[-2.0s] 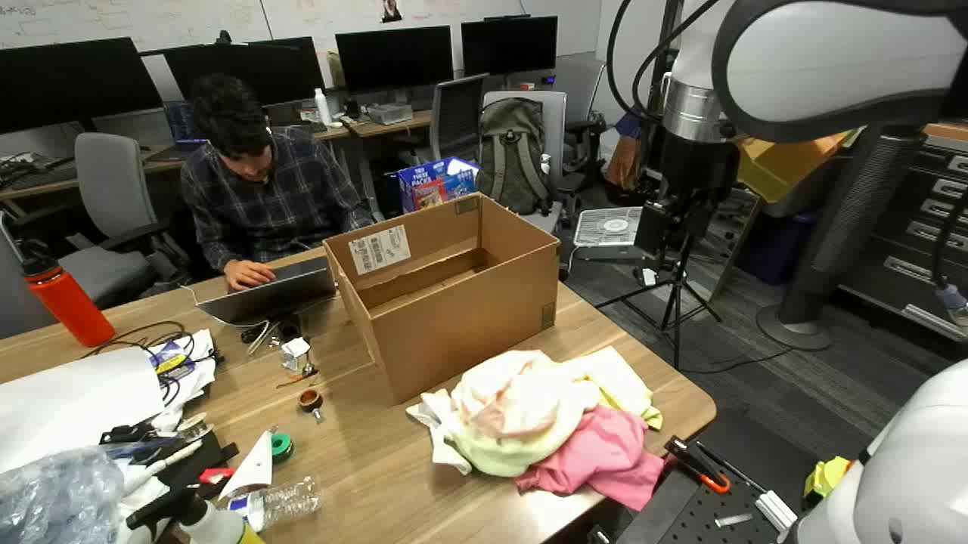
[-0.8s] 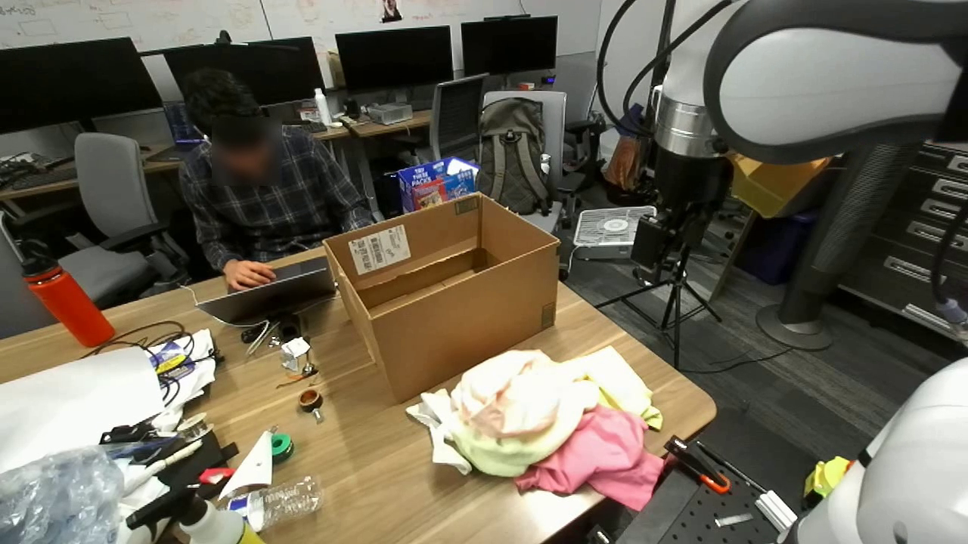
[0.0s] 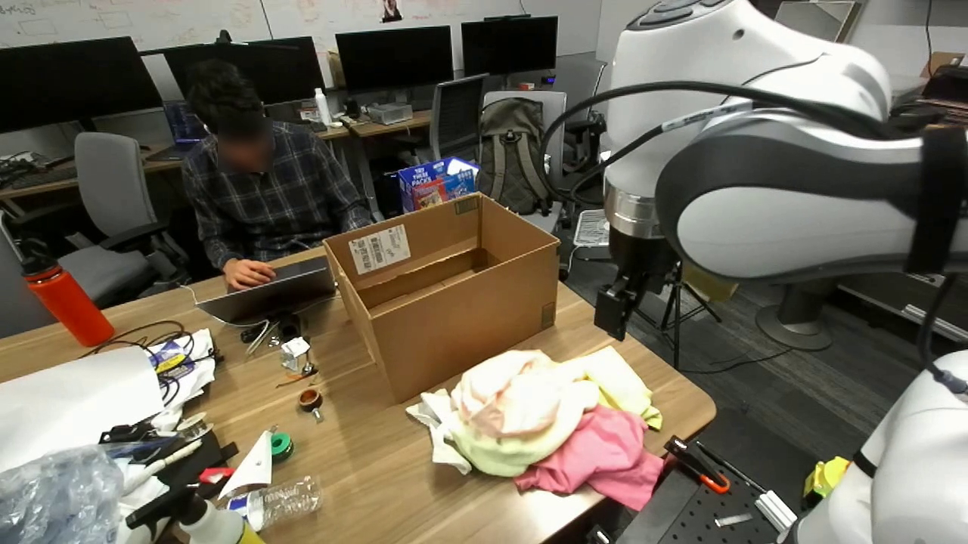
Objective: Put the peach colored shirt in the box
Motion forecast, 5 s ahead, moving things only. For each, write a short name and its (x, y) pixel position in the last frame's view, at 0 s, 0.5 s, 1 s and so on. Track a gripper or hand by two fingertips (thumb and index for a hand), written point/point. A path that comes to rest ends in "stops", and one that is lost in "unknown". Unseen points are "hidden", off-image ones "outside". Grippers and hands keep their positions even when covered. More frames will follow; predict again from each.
gripper: (653, 288)/(619, 331) (606, 318)/(565, 359) (551, 322)/(506, 360) (532, 314)/(484, 346) (534, 313)/(487, 339) (538, 321)/(492, 347) (522, 335)/(478, 361) (507, 347)/(465, 369) (512, 349)/(472, 368) (531, 357)/(493, 375) (548, 375)/(510, 396)

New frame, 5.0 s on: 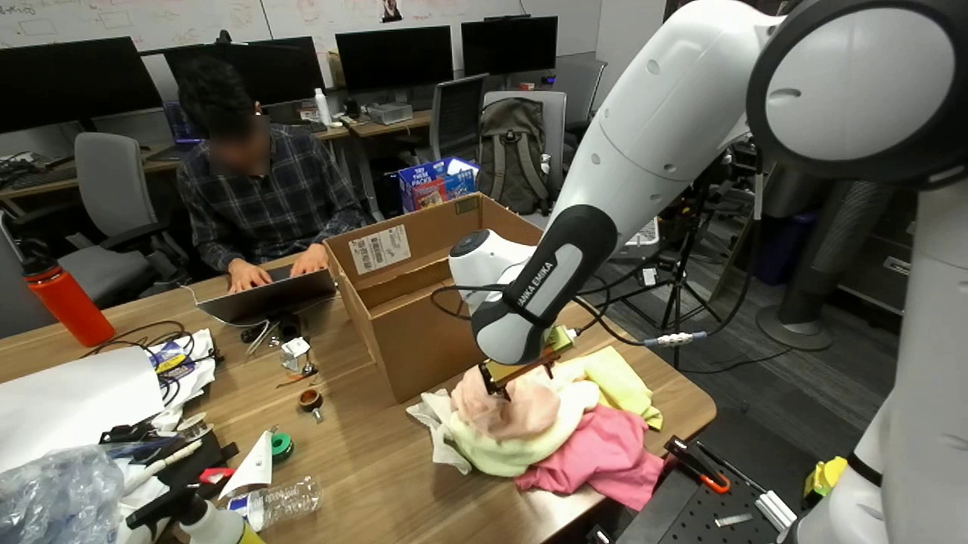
gripper: (548, 375)/(510, 396) (557, 408)/(518, 434) (532, 392)/(494, 419) (529, 377)/(491, 402) (548, 398)/(511, 425) (530, 405)/(492, 432) (477, 397)/(439, 421) (474, 379)/(441, 405) (491, 359)/(462, 387) (516, 364)/(487, 394) (527, 377)/(508, 396)

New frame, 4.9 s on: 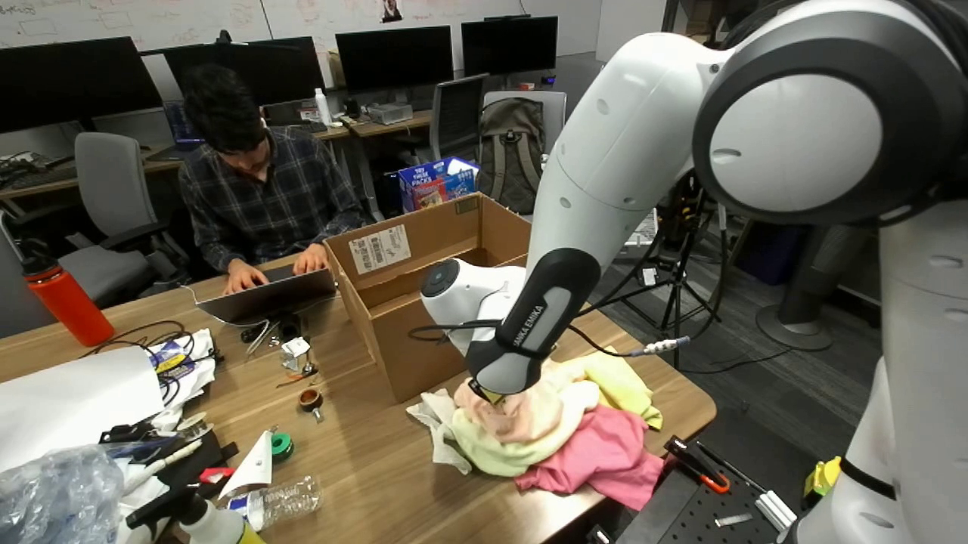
peach colored shirt: (510, 397) (510, 397) (510, 394) (483, 378) (438, 367) (387, 350) (354, 323) (337, 290) (336, 252) (349, 217) (368, 188)
hand on the left: (260, 275)/(269, 283) (260, 275)/(267, 283) (265, 278)/(253, 287) (263, 278)/(245, 288) (268, 270)/(276, 278) (267, 269)/(278, 277) (266, 269)/(277, 277) (265, 270)/(275, 277) (263, 270)/(272, 278) stops
hand on the right: (298, 264)/(295, 274) (301, 262)/(300, 271) (343, 224)/(349, 233) (341, 217)/(346, 226) (305, 250)/(309, 261) (299, 261)/(301, 272) outside outside outside outside outside
gripper: (527, 375)/(505, 396) (519, 389)/(515, 392) (497, 386)/(494, 388) (453, 359)/(450, 360) (415, 324)/(411, 325) (368, 282)/(364, 282) (335, 230)/(331, 229) (314, 189)/(310, 188) (312, 136)/(308, 134) (339, 95)/(336, 92) (365, 55)/(361, 52)

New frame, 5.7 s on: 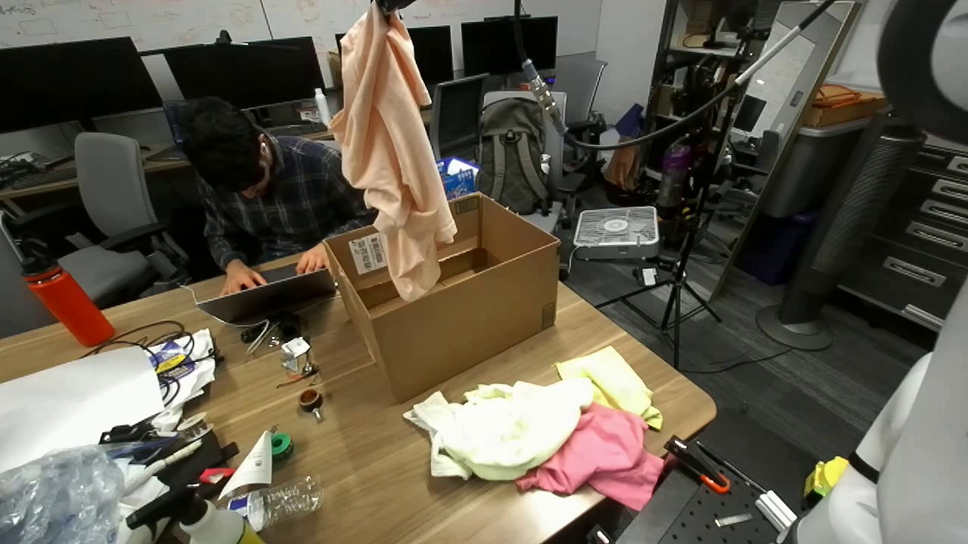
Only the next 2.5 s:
gripper: (384, 23)/(382, 20) (381, 27)/(379, 24) (380, 54)/(368, 39) (386, 79)/(347, 50) (440, 76)/(383, 60) (501, 95)/(431, 95)

